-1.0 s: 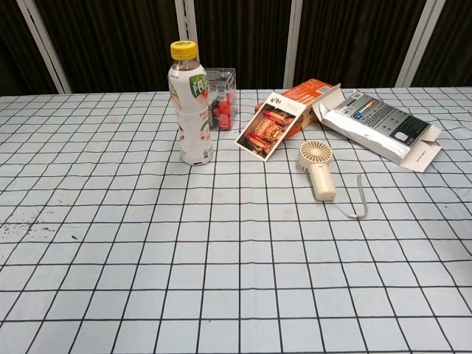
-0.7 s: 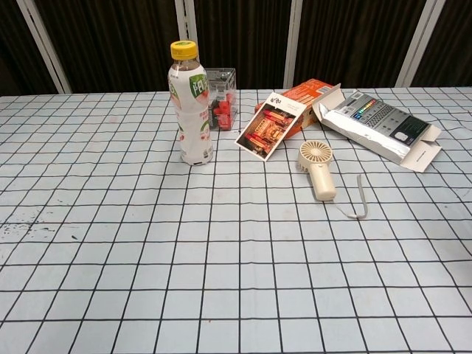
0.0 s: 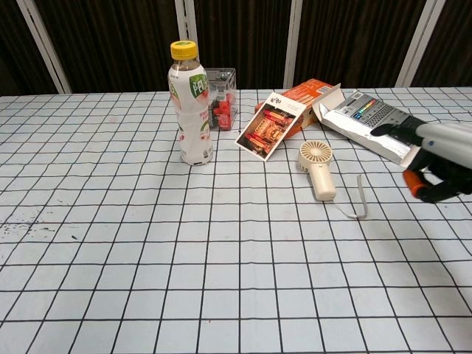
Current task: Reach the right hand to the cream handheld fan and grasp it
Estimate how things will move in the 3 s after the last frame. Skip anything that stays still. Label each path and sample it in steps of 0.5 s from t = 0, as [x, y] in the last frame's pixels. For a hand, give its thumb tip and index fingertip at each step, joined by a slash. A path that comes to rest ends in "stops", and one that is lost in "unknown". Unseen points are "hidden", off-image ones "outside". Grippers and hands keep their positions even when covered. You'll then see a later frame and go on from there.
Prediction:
five-fingered robot hand: [406, 173]/[371, 133] [350, 192]/[324, 160] [344, 194]/[321, 163] [345, 200]/[320, 165] [345, 202]/[321, 166] [346, 162]/[321, 126] [471, 127]/[445, 88]

